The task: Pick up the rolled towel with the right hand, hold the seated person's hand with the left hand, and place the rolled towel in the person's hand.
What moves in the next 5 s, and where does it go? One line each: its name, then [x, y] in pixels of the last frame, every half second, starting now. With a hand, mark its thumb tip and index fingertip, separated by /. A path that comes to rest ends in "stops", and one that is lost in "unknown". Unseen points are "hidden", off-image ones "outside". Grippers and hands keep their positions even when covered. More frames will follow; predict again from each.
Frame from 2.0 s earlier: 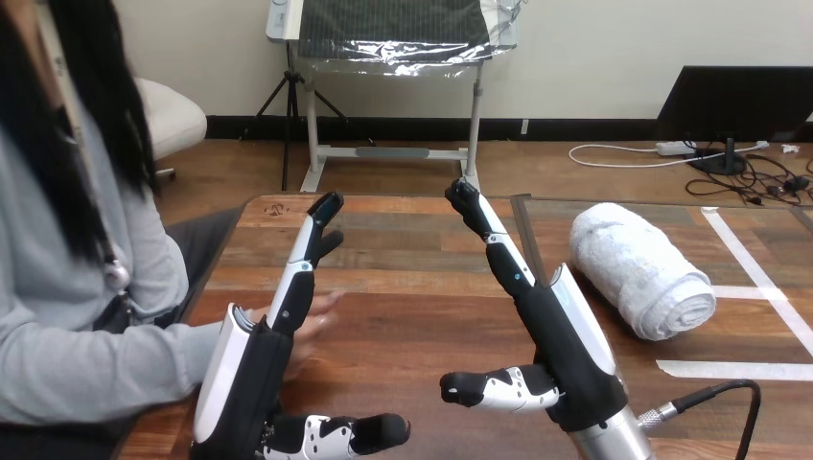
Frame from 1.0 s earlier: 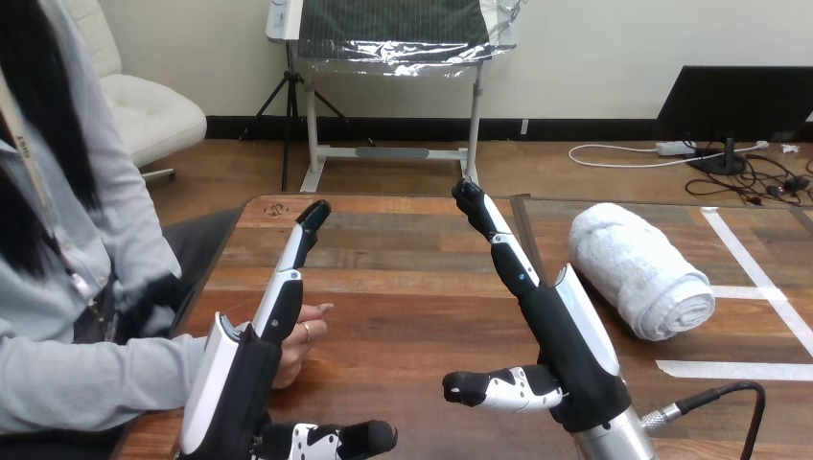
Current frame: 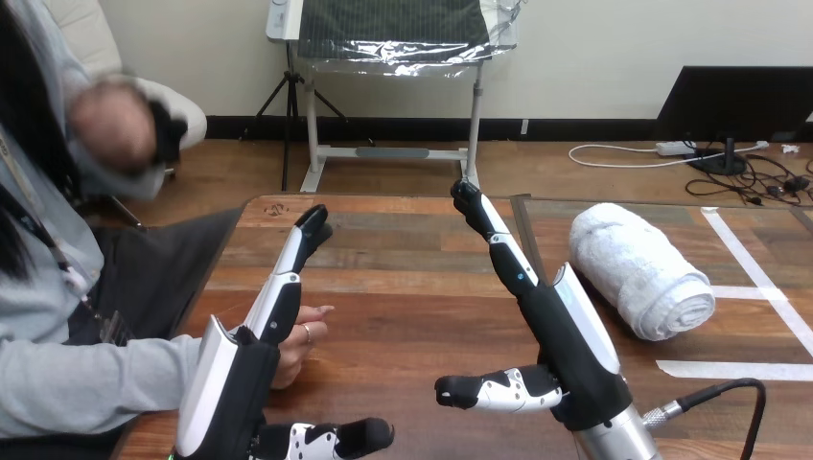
left robot hand: [390, 432]/[321, 208] [390, 432]/[320, 208] [390, 430]/[318, 207] [392, 428]/[316, 206] [397, 428]/[315, 205] [402, 428]/[315, 205] [404, 430]/[317, 205] [404, 432]/[318, 206] [404, 435]/[319, 205] [406, 441]/[318, 201] [405, 446]/[317, 198]
right robot hand: [438, 390]/[460, 186] [452, 348]/[481, 161] [487, 273]/[526, 108] [515, 196]/[559, 47] [537, 130]/[598, 0] [561, 95]/[637, 0] [579, 106]/[661, 12] [586, 145]/[664, 75] [591, 181]/[666, 126] [591, 211]/[666, 161] [591, 239]/[665, 195]
human hand in image (person's left, with black wristband) on the right: [95, 108]/[121, 127] [83, 0]/[108, 0] outside outside outside outside outside outside [143, 41]/[170, 47] [232, 117]/[252, 117] [302, 178]/[318, 173]

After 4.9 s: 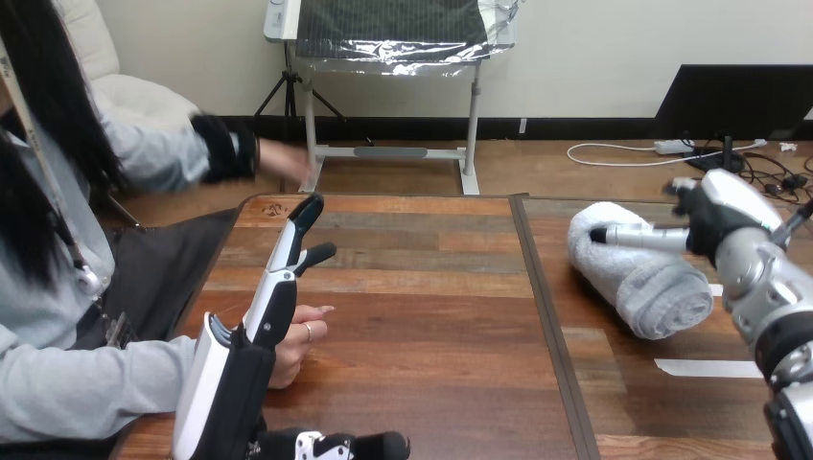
rolled white towel: [642, 271] [639, 272] [636, 274] [633, 275] [629, 277] [626, 279] [623, 280] [616, 277] [599, 265] [579, 245] [572, 211]
left robot hand: [406, 445]/[318, 197] [397, 451]/[314, 201] [387, 456]/[311, 206] [380, 458]/[309, 210] [378, 458]/[311, 213] [376, 458]/[312, 217] [372, 458]/[307, 216] [369, 458]/[303, 215] [371, 458]/[309, 218] [375, 458]/[318, 223] [379, 458]/[313, 225]
right robot hand: [591, 235]/[666, 189] [592, 257]/[664, 216] [593, 279]/[662, 243] [595, 297]/[661, 260] [601, 308]/[661, 264] [606, 318]/[661, 267] [607, 323]/[660, 268] [600, 322]/[655, 268] [583, 314]/[638, 261] [563, 300]/[619, 246] [554, 274]/[612, 219]

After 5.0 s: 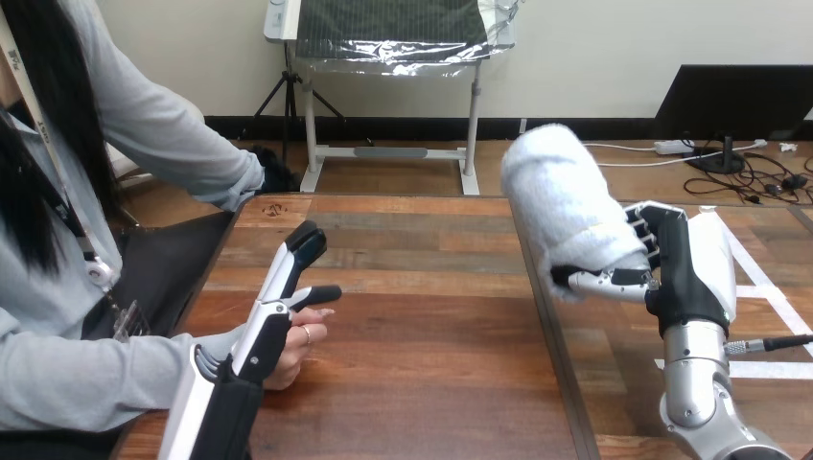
rolled white towel: [572, 211] [569, 196] [559, 200] [545, 203] [536, 200] [527, 197] [520, 194] [521, 192] stops
left robot hand: [379, 458]/[313, 225] [373, 458]/[301, 227] [384, 445]/[302, 229] [358, 436]/[300, 238] [308, 410]/[278, 237] [258, 383]/[255, 237] [218, 365]/[239, 241] [223, 378]/[244, 262] [227, 391]/[249, 284] [231, 404]/[252, 303] [232, 413]/[250, 312]
right robot hand: [554, 274]/[612, 219] [547, 262]/[610, 207] [535, 269]/[600, 213] [522, 276]/[583, 219] [512, 274]/[577, 217] [502, 273]/[571, 215] stops
human hand in image (person's right, with ring) on the left: [333, 311]/[325, 332] [332, 311]/[325, 332] [332, 311]/[325, 332] [334, 316]/[327, 335] [339, 320]/[329, 338] [344, 325]/[332, 341] [349, 329]/[335, 344] [354, 337]/[339, 351] [358, 345]/[343, 357] [363, 352]/[347, 363] [367, 356]/[350, 367]

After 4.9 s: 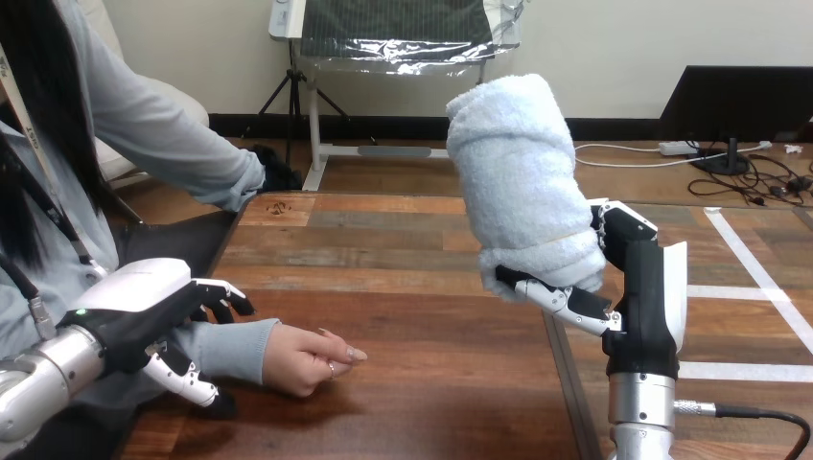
rolled white towel: [522, 187] [520, 187] [520, 191] [526, 192] [524, 193] [512, 201] [495, 216] [478, 234] [465, 249] [453, 260] [446, 267]
left robot hand: [232, 412]/[250, 310] [232, 416]/[249, 322] [232, 418]/[249, 326] [234, 417]/[249, 325] [237, 415]/[250, 326] [241, 413]/[253, 327] [248, 408]/[258, 326] [256, 395]/[265, 318] [263, 379]/[272, 300] [275, 357]/[284, 273] [293, 331]/[302, 241]
right robot hand: [497, 272]/[573, 211] [494, 275]/[571, 210] [494, 280]/[572, 213] [500, 282]/[578, 215] [499, 284]/[576, 216] [490, 292]/[564, 221] [477, 306]/[548, 232] [465, 321]/[530, 246] [455, 335]/[516, 257] [445, 346]/[504, 266] [437, 354]/[496, 273]
human hand in image (person's right, with ring) on the left: [366, 356]/[349, 367] [369, 356]/[353, 366] [372, 354]/[356, 364] [374, 351]/[358, 363] [375, 349]/[360, 365] [376, 350]/[364, 368] [381, 353]/[368, 371] [384, 336]/[380, 362] [382, 294]/[400, 328] [376, 258]/[415, 285] [374, 233]/[428, 246]

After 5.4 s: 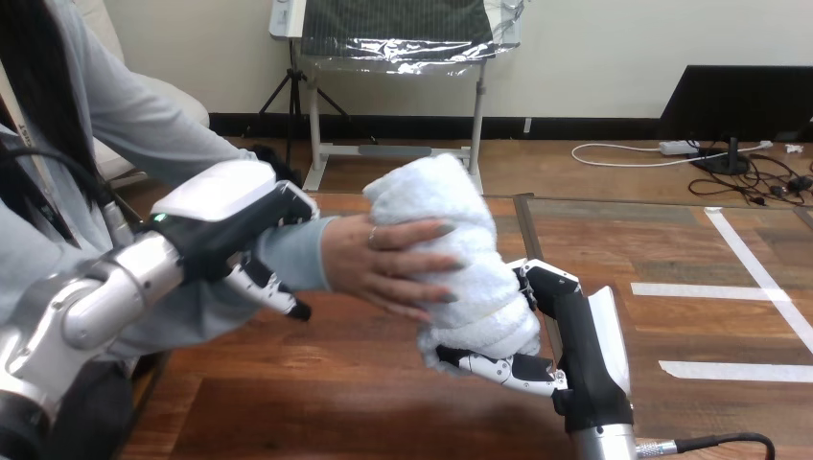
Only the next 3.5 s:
rolled white towel: [452, 263] [456, 261] [453, 263] [453, 266] [453, 268] [446, 273] [437, 274] [436, 273]
left robot hand: [309, 314]/[318, 221] [322, 305]/[331, 213] [330, 302]/[339, 208] [334, 298]/[347, 203] [338, 293]/[354, 197] [345, 290]/[370, 188] [350, 302]/[369, 178] [348, 319]/[354, 177]
right robot hand: [438, 352]/[498, 273] [433, 353]/[495, 274] [424, 357]/[489, 274] [422, 360]/[486, 277] [420, 363]/[484, 279] [406, 387]/[470, 283] [397, 405]/[455, 284] [401, 400]/[455, 282]
human hand in image (person's right, with ring) on the left: [389, 220]/[453, 227] [400, 211]/[469, 220] [406, 207]/[473, 222] [411, 206]/[481, 228] [416, 204]/[488, 234] [423, 205]/[493, 245] [424, 207]/[489, 255] [419, 210]/[484, 257]

